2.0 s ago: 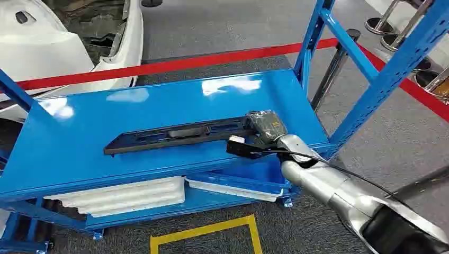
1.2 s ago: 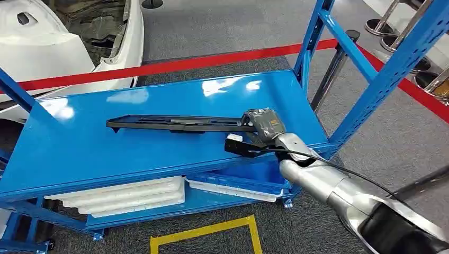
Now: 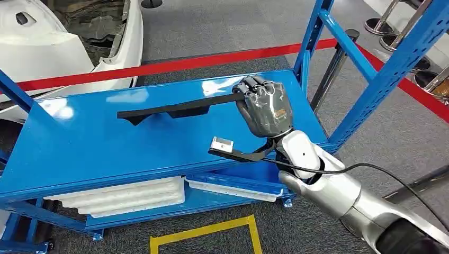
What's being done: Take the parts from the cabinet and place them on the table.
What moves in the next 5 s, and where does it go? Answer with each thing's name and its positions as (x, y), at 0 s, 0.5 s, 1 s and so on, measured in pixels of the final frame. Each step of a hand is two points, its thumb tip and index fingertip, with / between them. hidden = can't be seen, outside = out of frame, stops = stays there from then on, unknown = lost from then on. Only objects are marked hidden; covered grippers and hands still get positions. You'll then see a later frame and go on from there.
long black plastic trim part: (198, 106) (203, 106) (207, 102) (207, 93) (201, 101) (194, 112) (190, 112) (180, 101) (165, 86) stops
five-fingered robot hand: (242, 105)/(234, 91) (240, 105)/(232, 90) (237, 104)/(228, 89) (231, 102)/(218, 87) (221, 113)/(206, 99) (217, 123)/(202, 109) (211, 122)/(196, 108) (202, 111)/(185, 95) (188, 93)/(170, 74) (184, 93)/(166, 73) (183, 92)/(165, 73)

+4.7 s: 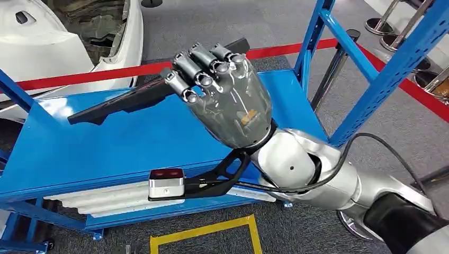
long black plastic trim part: (161, 86) (162, 86) (163, 87) (165, 88) (167, 92) (170, 94) (171, 94) (169, 95) (168, 97) (166, 99) (165, 101)

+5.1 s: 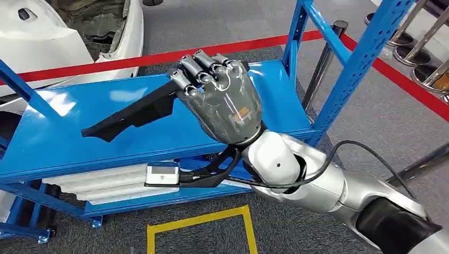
long black plastic trim part: (165, 101) (160, 110) (161, 98) (162, 86) (158, 88) (154, 90) (153, 90) (151, 92) (148, 94) (147, 96) (146, 98)
five-fingered robot hand: (182, 95)/(170, 76) (187, 97)/(178, 77) (181, 87)/(169, 67) (175, 76)/(160, 56) (166, 79)/(150, 58) (160, 79)/(143, 59) (160, 79)/(143, 59) (160, 81)/(143, 60) (160, 83)/(143, 62) (158, 85)/(142, 65) (156, 87)/(140, 67)

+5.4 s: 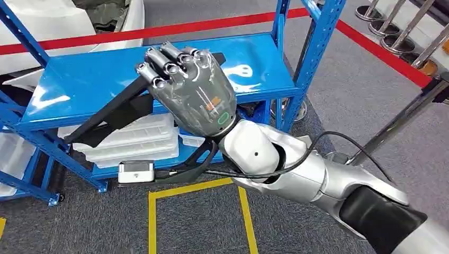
long black plastic trim part: (145, 100) (147, 99) (143, 100) (143, 101) (138, 107) (128, 120) (108, 148) (103, 159) (107, 158) (110, 155) (113, 154)
five-fingered robot hand: (154, 89)/(138, 69) (157, 86)/(140, 67) (152, 86)/(136, 66) (155, 87)/(140, 67) (154, 90)/(141, 71) (151, 96)/(139, 77) (145, 108)/(133, 90) (143, 113)/(132, 96) stops

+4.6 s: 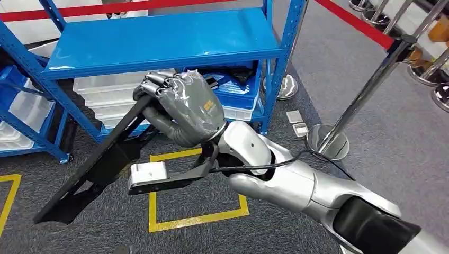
long black plastic trim part: (111, 154) (114, 154) (116, 156) (115, 155) (117, 151) (120, 151) (121, 153) (123, 155) (124, 158) (125, 164) (128, 165)
five-fingered robot hand: (147, 112)/(136, 96) (143, 112)/(131, 95) (147, 113)/(135, 97) (142, 112)/(130, 96) (146, 110)/(134, 94) (145, 110)/(133, 94) (147, 113)/(136, 97) (150, 116)/(139, 101) (154, 120)/(143, 105) (153, 125)/(142, 110) (158, 127)/(148, 113)

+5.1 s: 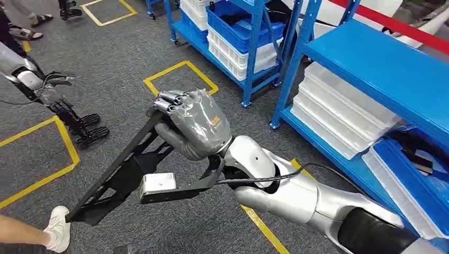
long black plastic trim part: (128, 166) (127, 175) (125, 179) (126, 185) (127, 179) (128, 180) (129, 181) (129, 180) (128, 175) (130, 174) (129, 171)
five-fingered robot hand: (159, 128)/(149, 113) (156, 134)/(146, 120) (156, 140)/(145, 126) (153, 141)/(142, 127) (155, 142)/(145, 126) (153, 141)/(143, 125) (153, 140)/(142, 124) (154, 136)/(143, 122) (156, 133)/(146, 119) stops

